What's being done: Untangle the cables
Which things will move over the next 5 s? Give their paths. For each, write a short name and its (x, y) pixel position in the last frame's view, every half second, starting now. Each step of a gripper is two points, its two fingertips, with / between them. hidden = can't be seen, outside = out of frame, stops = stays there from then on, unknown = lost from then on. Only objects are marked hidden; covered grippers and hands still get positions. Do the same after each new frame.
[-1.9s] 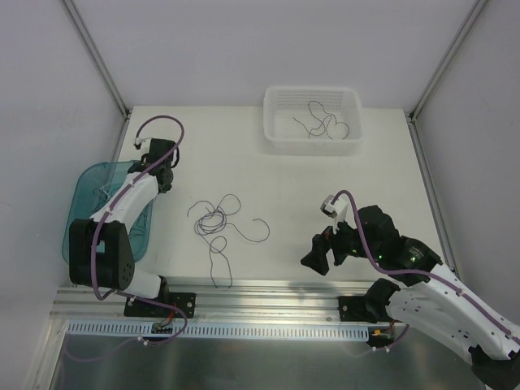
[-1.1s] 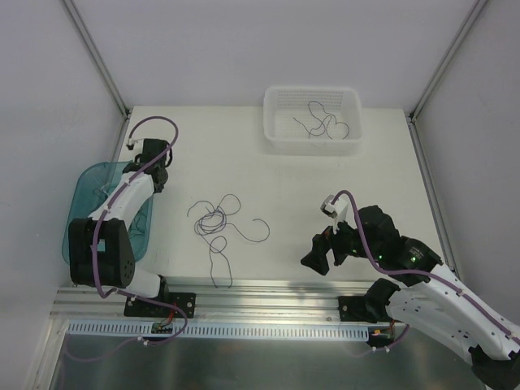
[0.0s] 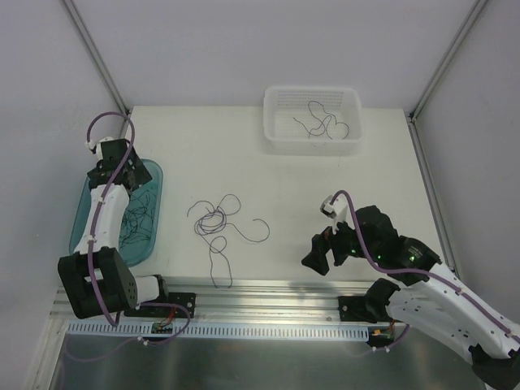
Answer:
thin dark cable: (229, 223) (229, 223) (229, 223) (234, 214) (274, 176) (301, 199) (314, 166) (316, 112) (310, 115) (308, 119) (308, 119)
thin dark cable: (212, 216) (212, 216) (212, 216) (217, 214) (261, 207) (275, 210) stops
thin dark cable: (219, 245) (219, 245) (219, 245) (220, 245) (238, 235) stops
robot's left gripper: (116, 194)/(141, 180) (169, 193)/(197, 186) (187, 232)/(214, 225) (188, 233)/(214, 225) (197, 229)/(221, 222) (212, 237)/(237, 232) (219, 207)/(245, 205) (199, 195)/(228, 199) (195, 201)/(223, 206) stops
robot's right gripper: (302, 261)/(319, 243) (291, 258)/(310, 244) (242, 236)/(259, 222) (244, 229)/(244, 229) (279, 153)/(279, 153) (311, 201)/(311, 201) (337, 142)/(337, 142) (342, 77)/(342, 77) (306, 101)/(330, 95) (290, 133)/(315, 126) (283, 210)/(298, 206)

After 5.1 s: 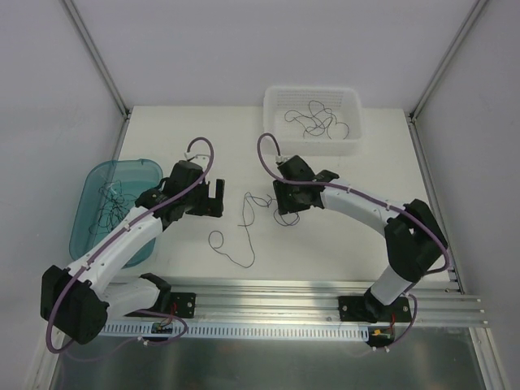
thin dark cable: (275, 210) (275, 210) (300, 194) (335, 174) (335, 175) (310, 139) (291, 154) (274, 198) (270, 200) (268, 202) (269, 207)
thin dark cable: (241, 233) (241, 233) (249, 235) (262, 239) stops
robot's left gripper: (194, 204)/(222, 208) (192, 204)/(220, 207) (190, 203)/(218, 206) (191, 204)/(220, 207) (201, 208)/(227, 212) (201, 209)/(227, 212) (209, 196)/(233, 206) (236, 199)/(256, 219) (248, 184)/(265, 210) (261, 193)/(266, 202) (265, 200)/(265, 200)
robot's right gripper: (281, 211)/(292, 209) (280, 215)/(286, 214) (292, 207)/(292, 207) (357, 128)/(357, 128) (340, 129)/(340, 129) (323, 58)/(323, 58) (290, 134)/(290, 134) (272, 175)/(272, 175) (262, 182)/(262, 182) (258, 185)/(258, 185) (265, 190)/(265, 190)

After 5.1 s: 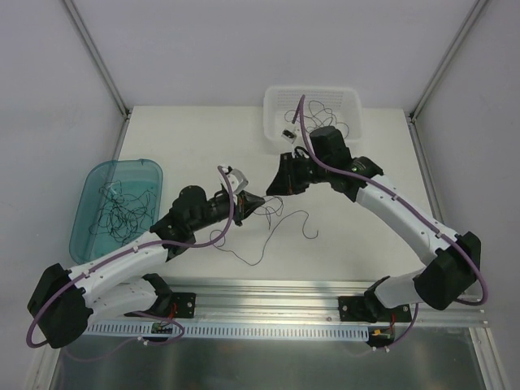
thin dark cable: (269, 208) (268, 209) (268, 210) (267, 211) (266, 211) (265, 211) (262, 215) (261, 222) stops
robot's left gripper: (264, 199)/(265, 200) (263, 202)/(264, 202) (262, 201)/(263, 202) (262, 202)/(262, 202) (262, 202)/(262, 202) (257, 201)/(258, 201) (253, 211)/(253, 211) (256, 209)/(257, 209) (260, 209)/(261, 210) (261, 211)/(261, 212) (257, 208)/(258, 209)
robot's right gripper: (267, 192)/(269, 192) (280, 202)/(286, 200) (272, 196)/(276, 197) (266, 195)/(270, 197) (263, 198)/(267, 199) (267, 198)/(267, 198) (289, 179)/(292, 179) (282, 206)/(298, 202) (277, 223)/(289, 207) (276, 224)/(282, 213) (280, 219)/(280, 219)

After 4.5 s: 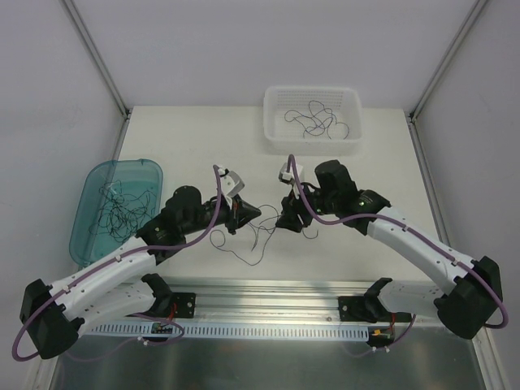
thin dark cable: (262, 223) (261, 224) (268, 194) (276, 160) (305, 98) (307, 120) (304, 133) (303, 133) (303, 133) (301, 126) (302, 125)
robot's left gripper: (261, 211)/(261, 211) (257, 208)/(257, 208) (248, 210)/(249, 210) (233, 172)/(256, 197) (193, 168)/(223, 180) (195, 176)/(224, 187) stops
robot's right gripper: (276, 224)/(282, 213) (281, 218)/(281, 218) (289, 204)/(289, 204) (297, 139)/(297, 139) (335, 44)/(335, 44) (326, 68)/(335, 69) (315, 125)/(330, 127) (293, 149)/(306, 151) (294, 150)/(296, 151) (296, 142)/(296, 142) (300, 94)/(310, 97)

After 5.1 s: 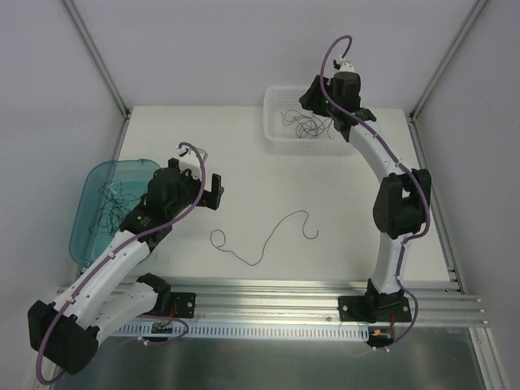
thin dark cable: (263, 238) (263, 238) (263, 238) (263, 238) (263, 238) (264, 237) (281, 176) (301, 111) (317, 98) (310, 116) (305, 126)
robot's left gripper: (195, 177)/(223, 188) (194, 181)/(222, 189) (187, 181)/(216, 187) (169, 182)/(199, 181) (168, 183)/(198, 182) (169, 182)/(199, 181) (171, 183)/(201, 182) (175, 185)/(203, 185) (178, 186)/(207, 186) (180, 185)/(208, 185) (179, 181)/(207, 182)
robot's right gripper: (301, 99)/(312, 103) (283, 157)/(298, 155) (259, 233)/(277, 226) (241, 264)/(254, 252) (244, 266)/(249, 261) (248, 261)/(248, 261) (270, 176)/(270, 176) (312, 67)/(312, 67) (319, 80)/(322, 80) (317, 115)/(344, 111) (381, 138)/(419, 143)

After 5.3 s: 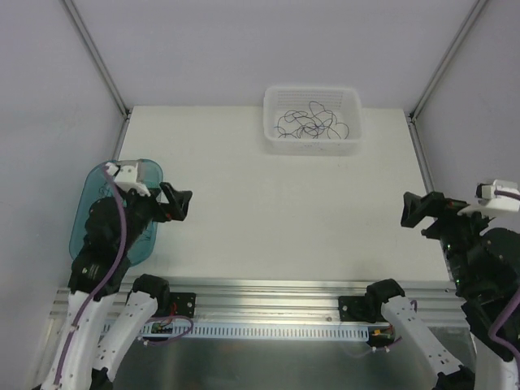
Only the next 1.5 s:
robot's left gripper: (160, 188)/(190, 190) (116, 235)/(149, 238) (103, 260)/(137, 260) (88, 273)/(122, 266)
robot's right gripper: (409, 191)/(448, 198) (415, 243)/(451, 246) (412, 258)/(448, 260) (409, 260)/(445, 261)

